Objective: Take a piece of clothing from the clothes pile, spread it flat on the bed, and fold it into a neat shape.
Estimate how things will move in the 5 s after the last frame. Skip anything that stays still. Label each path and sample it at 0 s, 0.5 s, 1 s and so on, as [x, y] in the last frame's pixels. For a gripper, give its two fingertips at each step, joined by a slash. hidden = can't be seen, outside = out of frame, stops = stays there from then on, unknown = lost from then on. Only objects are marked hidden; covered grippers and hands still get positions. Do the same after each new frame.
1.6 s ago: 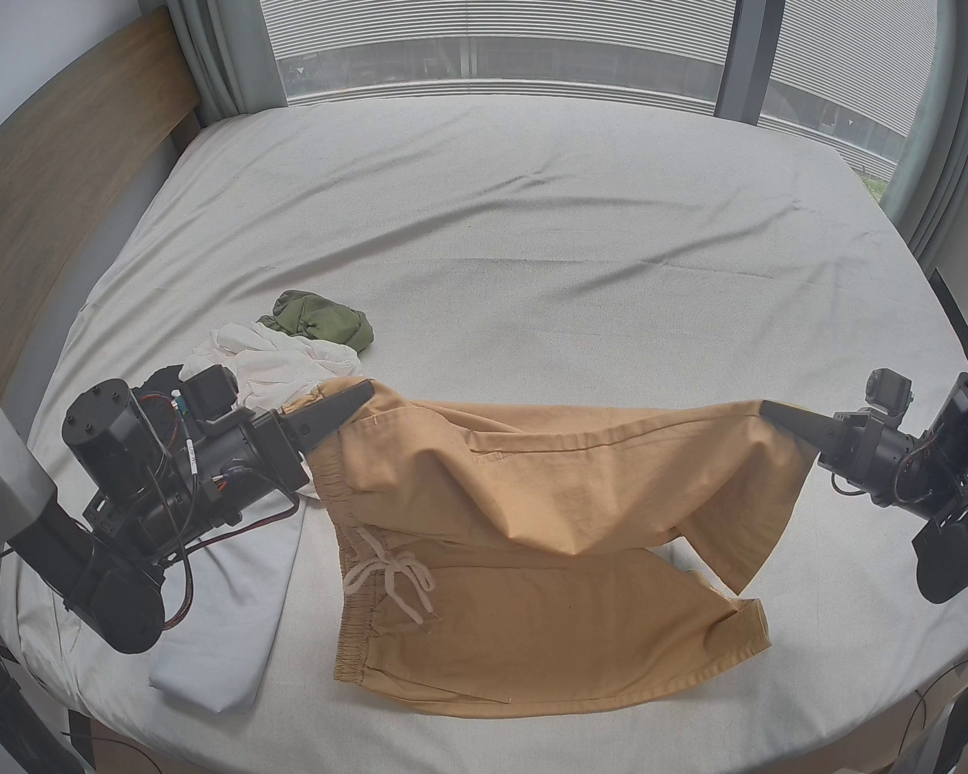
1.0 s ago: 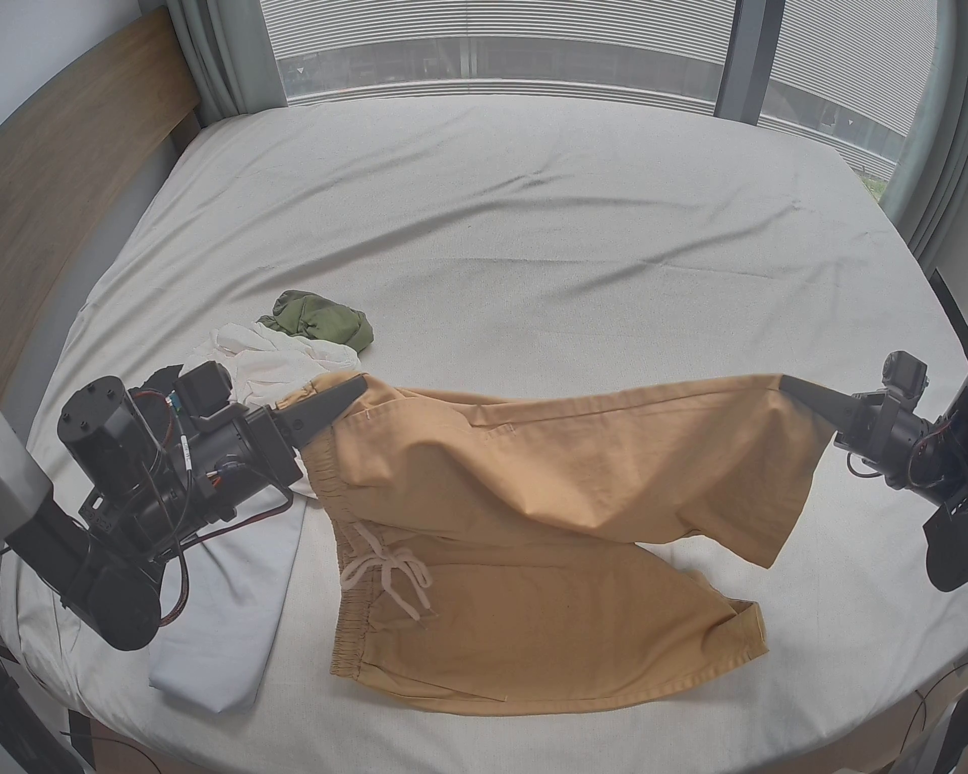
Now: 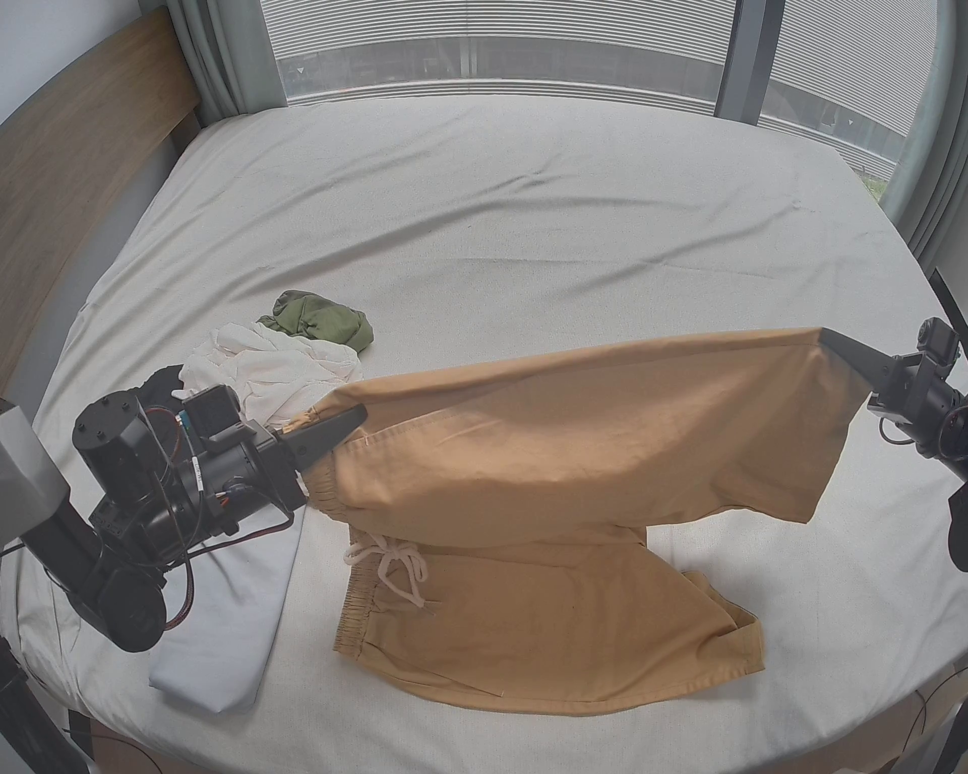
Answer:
tan drawstring shorts: [569, 514] [567, 513] [566, 511] [564, 508] [562, 503] [559, 496] [555, 489] [546, 491] [534, 504] stops
robot's left gripper: [357, 412]/[360, 412] [346, 394]/[348, 395] [341, 387]/[343, 388] [356, 384]/[358, 385] [361, 371]/[363, 371] [367, 348]/[370, 349] [375, 320]/[378, 320] [383, 322]/[388, 322] [364, 336]/[408, 316] [349, 366]/[395, 344] [324, 423]/[360, 406]
robot's right gripper: [829, 326]/[828, 327] [832, 326]/[830, 326] [835, 326]/[834, 327] [818, 331]/[818, 332] [801, 319]/[801, 320] [785, 309]/[784, 310] [770, 291]/[769, 291] [752, 289]/[751, 290] [753, 302]/[751, 316] [756, 357]/[761, 366] [758, 388]/[765, 389]

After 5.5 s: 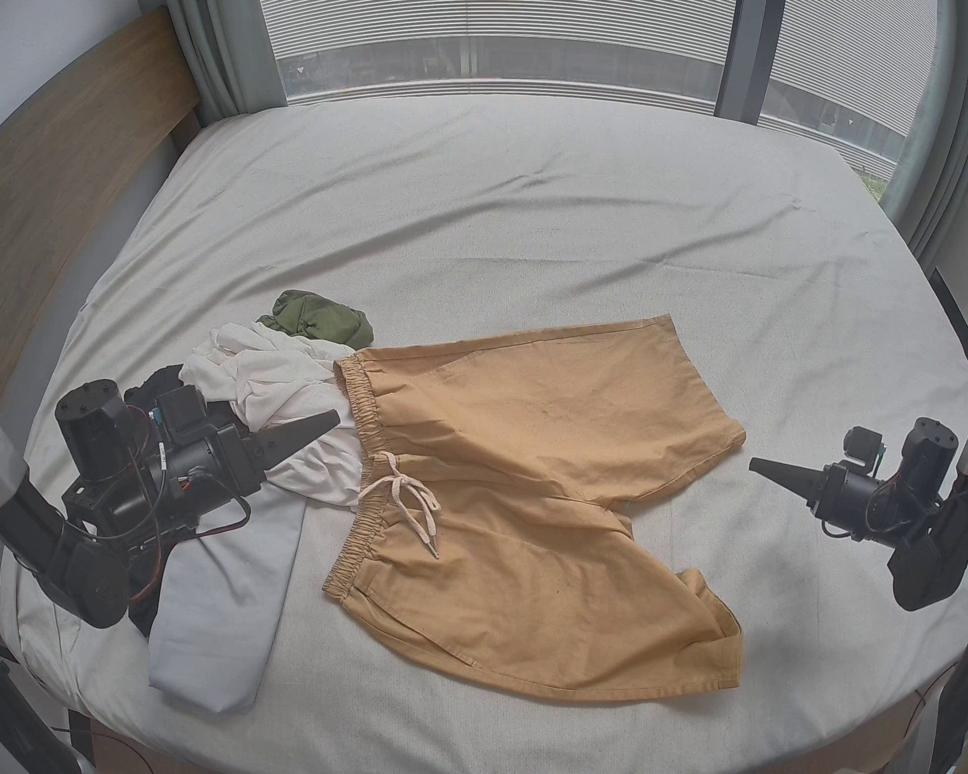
robot's left gripper: [302, 429]/[334, 420] [319, 442]/[356, 446] [330, 459]/[368, 463] stops
robot's right gripper: [753, 467]/[759, 470] [739, 523]/[747, 532] [725, 565]/[734, 575] [705, 618]/[720, 619] [673, 612]/[689, 620] [683, 552]/[689, 567] [687, 546]/[695, 561] [682, 539]/[694, 555] [687, 555]/[688, 556] [713, 531]/[713, 532] [745, 502]/[746, 503]

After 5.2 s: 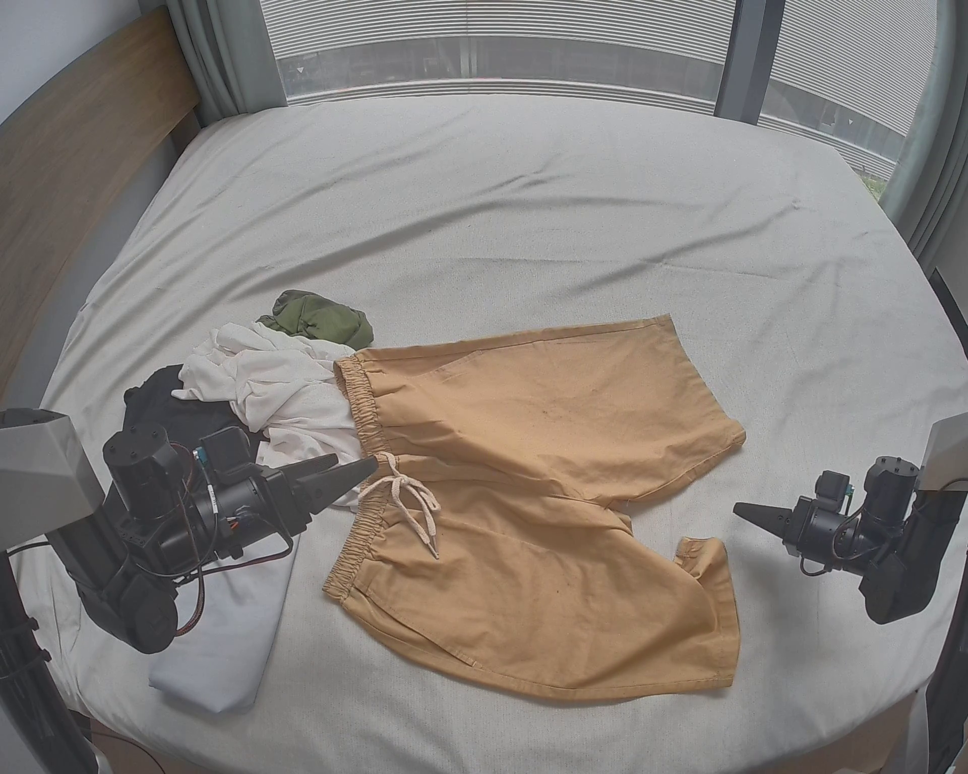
tan drawstring shorts: [535, 506] [535, 506] [537, 506] [546, 504] [552, 499] stops
robot's left gripper: [334, 456]/[372, 462] [336, 458]/[374, 464] [336, 458]/[375, 464] [337, 458]/[375, 464] [336, 458]/[374, 464] [338, 465]/[377, 472] [338, 484]/[377, 490] [330, 540]/[373, 551] [332, 589]/[377, 595] [353, 604]/[398, 610] [367, 601]/[387, 603]
robot's right gripper: [734, 505]/[737, 508] [693, 533]/[710, 544] [688, 541]/[691, 542] [721, 506]/[722, 507] [736, 482]/[738, 483] [739, 467]/[741, 468] [748, 436]/[770, 451] [766, 444]/[791, 455] [768, 450]/[793, 461] stops

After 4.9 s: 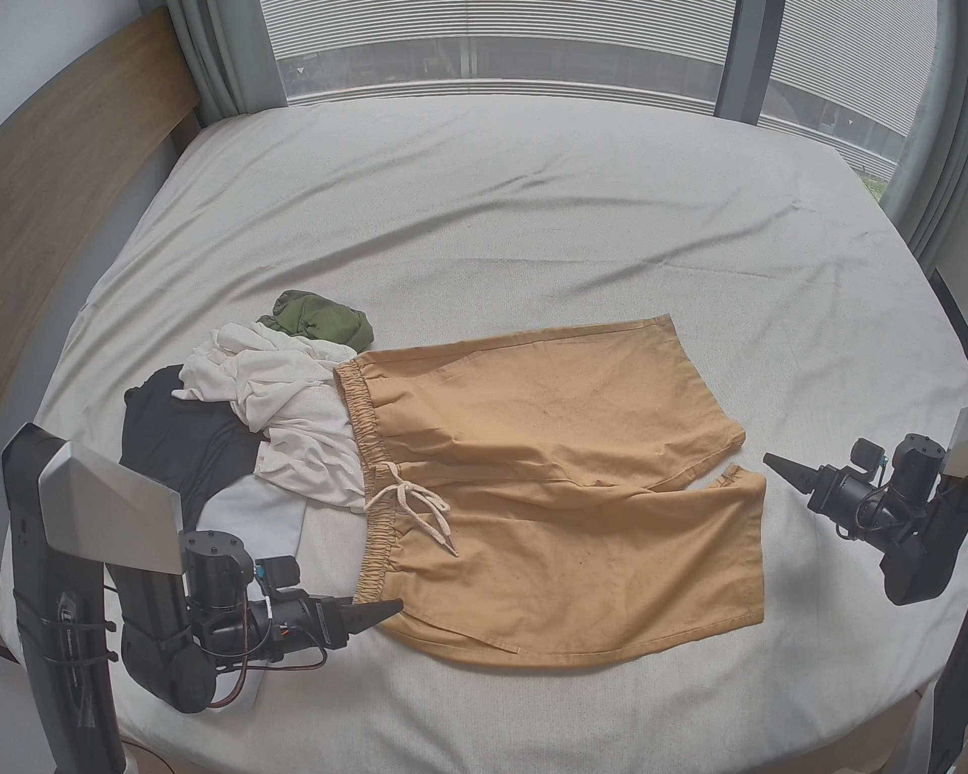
tan drawstring shorts: [555, 494] [555, 494] [555, 494] [555, 494] [555, 494] [556, 494] [558, 501] [558, 509] [558, 519] [560, 526] [560, 538]
robot's left gripper: [359, 601]/[397, 604] [374, 601]/[378, 601] [376, 599]/[380, 599] [376, 598]/[380, 599] [376, 598]/[380, 598] [377, 596]/[380, 596] [373, 613]/[376, 614] [367, 635]/[371, 635] [365, 652]/[368, 653] [365, 670]/[368, 670] [367, 690]/[371, 691]
robot's right gripper: [768, 454]/[794, 464] [766, 472]/[792, 482] [749, 572]/[783, 565] [735, 610]/[770, 597] [724, 619]/[756, 607] [739, 612]/[740, 611] [739, 628]/[740, 628] [743, 649]/[745, 648] [749, 664]/[751, 663] [752, 663]/[753, 662] [752, 685]/[754, 684]

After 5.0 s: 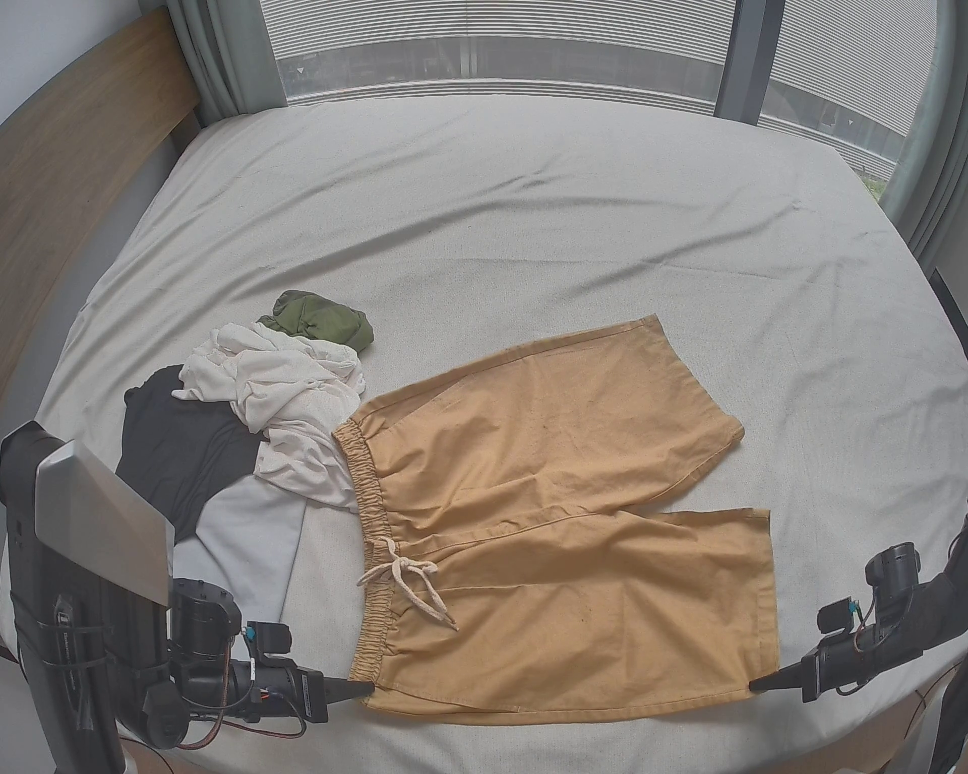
tan drawstring shorts: [560, 538] [558, 536] [557, 534] [554, 503] [557, 487] [560, 469] [554, 453] [546, 446] stops
robot's left gripper: [367, 690]/[371, 691] [361, 706]/[365, 707] [367, 666]/[371, 668] [369, 605]/[372, 607] [365, 571]/[368, 571] [366, 543]/[370, 544] [343, 489]/[347, 489] [340, 475]/[343, 474] [344, 472]/[347, 471] [336, 469]/[339, 468] [335, 469]/[339, 467]
robot's right gripper: [752, 685]/[754, 684] [757, 687]/[759, 686] [773, 621]/[775, 620] [780, 559]/[781, 558] [779, 499]/[780, 498] [766, 426]/[767, 427] [723, 316]/[724, 317] [696, 312]/[697, 313] [691, 309]/[693, 310] stops

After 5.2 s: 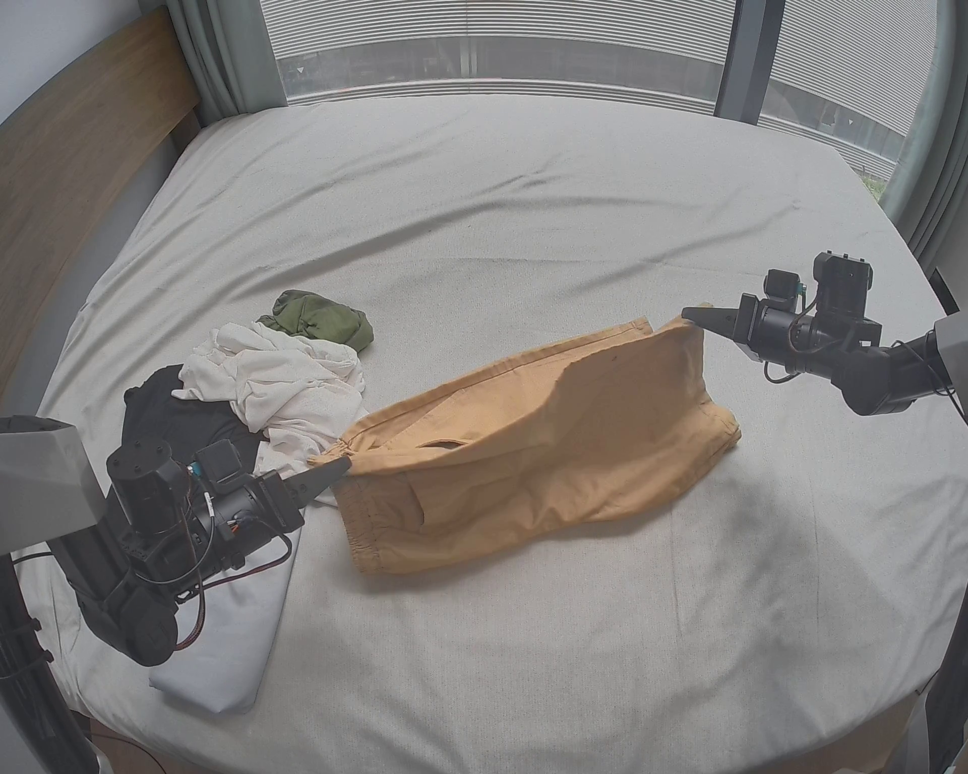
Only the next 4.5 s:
robot's left gripper: [322, 470]/[349, 459] [307, 459]/[347, 441] [337, 476]/[379, 462] [360, 488]/[406, 479] [360, 489]/[407, 480] [359, 490]/[405, 480] [358, 488]/[405, 478] [357, 488]/[404, 478] [355, 486]/[401, 475] [351, 483]/[396, 472]
robot's right gripper: [683, 307]/[691, 313] [669, 303]/[700, 324] [699, 377]/[729, 401] [719, 411]/[745, 432] [710, 448]/[736, 470] [690, 450]/[716, 474] [659, 430]/[686, 456] [629, 432]/[656, 458] [640, 466]/[642, 469] [654, 496]/[657, 498]

